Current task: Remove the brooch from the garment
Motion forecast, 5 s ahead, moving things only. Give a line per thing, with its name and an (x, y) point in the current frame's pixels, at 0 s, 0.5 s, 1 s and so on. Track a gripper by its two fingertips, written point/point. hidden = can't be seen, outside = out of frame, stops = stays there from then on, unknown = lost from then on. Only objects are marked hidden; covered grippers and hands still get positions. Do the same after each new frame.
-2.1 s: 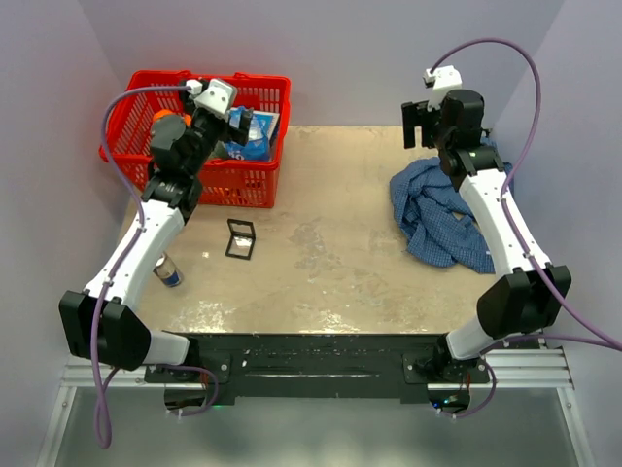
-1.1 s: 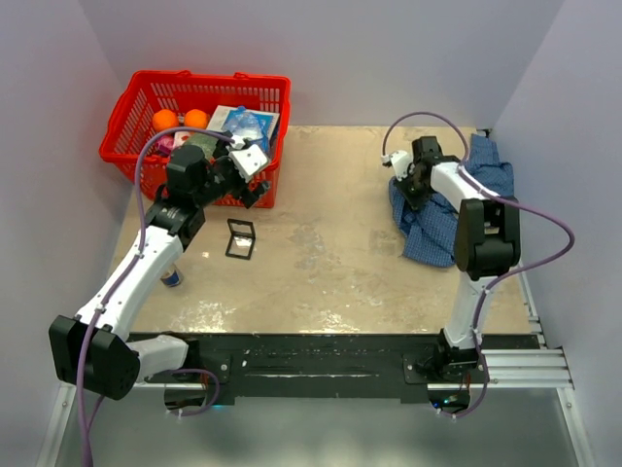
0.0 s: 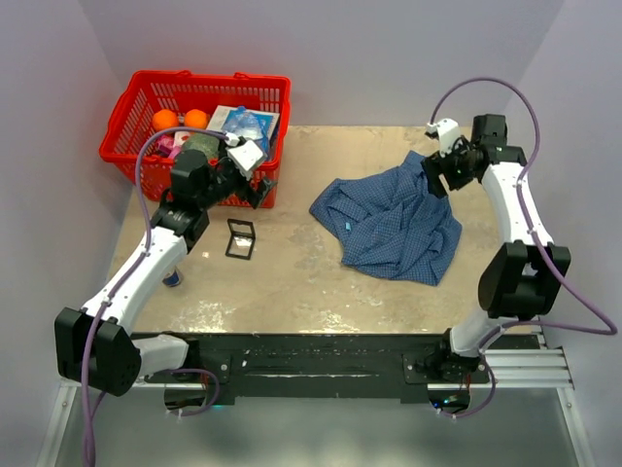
blue checked shirt: (393, 222) (393, 222) (393, 222) (389, 219) (361, 195) (354, 161) (380, 222) (380, 227) (380, 228) (380, 227) (384, 221)
robot's left gripper: (253, 154)/(276, 181) (253, 158)/(276, 185) (241, 162)/(266, 187) (240, 161)/(265, 187) (251, 160)/(274, 186) (263, 145)/(287, 172) (289, 160)/(309, 187) (304, 186)/(319, 212) (301, 185)/(317, 210) (302, 185)/(318, 211) (307, 190)/(322, 214)
robot's right gripper: (429, 191)/(450, 176) (361, 223)/(367, 207) (331, 210)/(334, 195) (339, 208)/(340, 203) (352, 109)/(352, 108) (417, 44)/(418, 43) (492, 205)/(493, 205) (446, 209)/(469, 193) (426, 259)/(434, 233) (434, 240)/(438, 231) (459, 153)/(459, 152)

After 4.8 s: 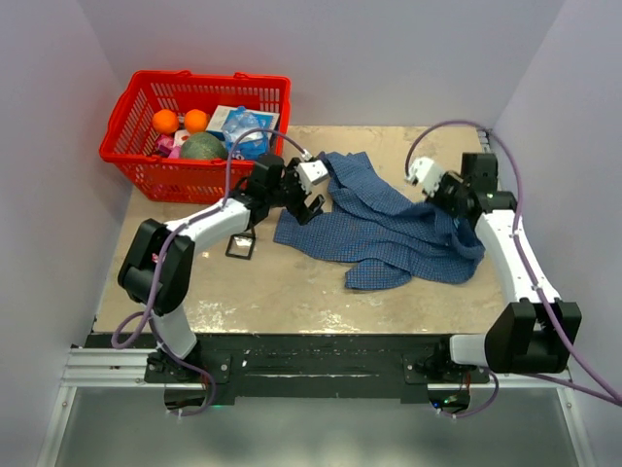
blue checked shirt: (380, 226) (390, 212) (392, 212) (392, 216) (393, 217) (393, 217) (393, 217) (393, 216) (393, 215) (395, 215) (398, 221)
robot's left gripper: (307, 187)/(322, 211) (301, 206)/(313, 228) (308, 255)/(311, 271) (313, 202)/(321, 226) (333, 174)/(346, 194) (342, 185)/(345, 191) (339, 176)/(346, 193) (349, 174)/(352, 185) (347, 193)/(347, 193) (339, 182)/(343, 196) (350, 167)/(355, 182)
robot's right gripper: (443, 200)/(443, 199) (465, 139)/(465, 139) (467, 135)/(467, 135) (479, 138)/(480, 137) (480, 141)/(481, 141) (478, 142)/(479, 142) (475, 142)/(476, 142) (479, 134)/(479, 134) (478, 135)/(478, 135) (485, 135)/(486, 135) (491, 148)/(492, 148)

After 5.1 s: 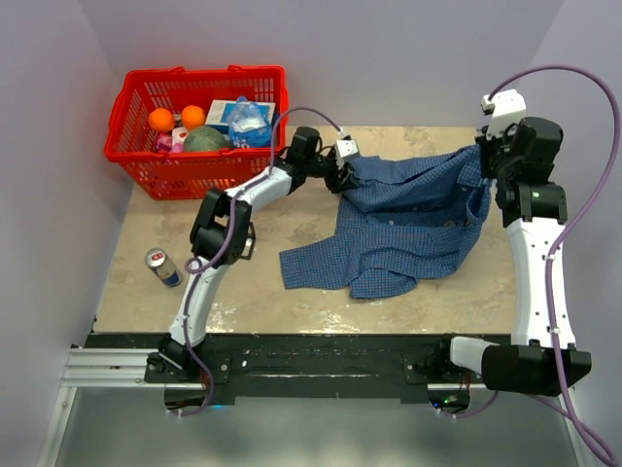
blue checked shirt: (398, 223) (398, 223) (394, 186) (400, 175) (408, 169) (417, 163) (410, 200) (391, 268) (391, 268) (391, 268) (391, 258)
round silver brooch: (449, 225) (448, 226) (409, 184) (405, 186) (407, 196) (415, 194) hidden hidden hidden hidden hidden
small orange brooch: (466, 223) (466, 224) (432, 188) (432, 186) (438, 190) (452, 186) hidden hidden hidden hidden hidden
robot's left gripper: (354, 172)/(359, 187) (363, 191)/(364, 193) (355, 137)/(355, 137) (333, 84)/(333, 84) (326, 100)/(326, 100) (295, 94)/(295, 94) (306, 135)/(306, 135) (335, 189)/(339, 212) (316, 186)/(328, 205) (327, 199)/(341, 213) (343, 214)/(343, 214)
robot's right gripper: (490, 151)/(490, 151) (487, 153)/(488, 153) (500, 135)/(501, 135) (550, 89)/(551, 89) (561, 115)/(562, 114) (606, 86)/(607, 86) (587, 130)/(588, 130) (512, 243)/(512, 243) (510, 245)/(510, 244) (504, 239)/(504, 239) (499, 229)/(499, 229)

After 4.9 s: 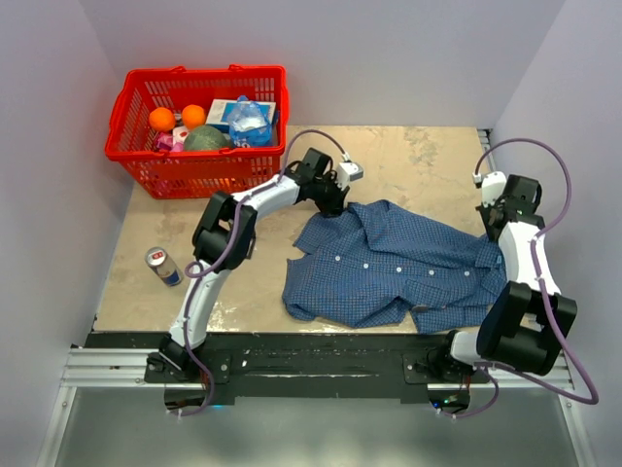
blue checked shirt: (392, 268) (389, 228) (413, 191) (400, 168) (385, 181) (377, 216) (374, 230) stops
round silver brooch: hidden (418, 288) (413, 208) (422, 212) (418, 250) (405, 264) (407, 266) (413, 263) (413, 263) (413, 263) hidden
small orange brooch: hidden (440, 284) (435, 211) (454, 214) (452, 242) (432, 264) (430, 268) (436, 263) stops
robot's left gripper: (343, 214)/(343, 215) (317, 142)/(317, 142) (283, 113)/(283, 113) (220, 71)/(220, 71) (247, 75)/(247, 75) (317, 132)/(317, 132) (321, 120)/(333, 135) (342, 129)/(356, 154) (390, 236)/(391, 256) (403, 247)/(403, 266) (414, 252)/(415, 269)
robot's right gripper: (500, 233)/(500, 233) (505, 197)/(506, 197) (529, 141)/(530, 141) (600, 110)/(601, 110) (566, 137)/(567, 137) (497, 204)/(498, 204) (494, 184)/(498, 184) (479, 193)/(499, 192) (450, 238)/(461, 235) (450, 248)/(460, 244) (453, 239)/(463, 236)

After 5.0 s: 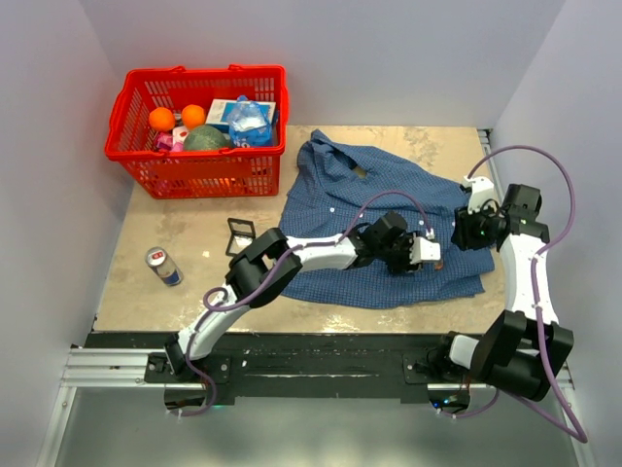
small orange brooch: (438, 263) (438, 263) (437, 263) (437, 266) (437, 265) (435, 266) (430, 269) stops
robot's left gripper: (414, 253)/(414, 270) (417, 256)/(417, 261) (408, 247)/(408, 248) (402, 252)/(402, 252) (402, 247)/(402, 247) (401, 249)/(401, 250) (396, 248)/(398, 251) (396, 249)/(397, 250) (396, 250)/(397, 251) (397, 251)/(398, 254) (395, 255)/(396, 260)
robot's right gripper: (453, 239)/(463, 236) (453, 240)/(463, 237) (450, 243)/(460, 240) (427, 248)/(439, 244) (413, 245)/(426, 238) (407, 252)/(409, 250) stops

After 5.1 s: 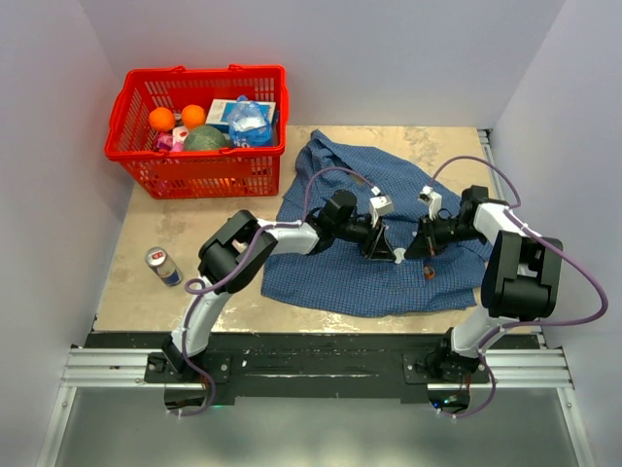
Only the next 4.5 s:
round silver brooch: (398, 255) (398, 255) (398, 250) (401, 246) (404, 242) (405, 242) (405, 245) (403, 251) (401, 243) (399, 243)
robot's left gripper: (395, 256)/(396, 260) (395, 259)/(396, 261) (400, 268)/(401, 272) (387, 257)/(389, 262) (395, 238)/(398, 244) (398, 239)/(401, 245) (404, 244)/(404, 245) (401, 250)/(401, 251) (399, 241)/(399, 242) (397, 242)/(397, 242)
robot's right gripper: (405, 254)/(406, 254) (406, 254)/(406, 254) (406, 250)/(406, 250) (407, 246)/(407, 246) (411, 240)/(411, 240) (411, 243)/(411, 243) (411, 244)/(411, 244) (409, 248)/(416, 241) (406, 261)/(411, 253) (405, 257)/(411, 249)

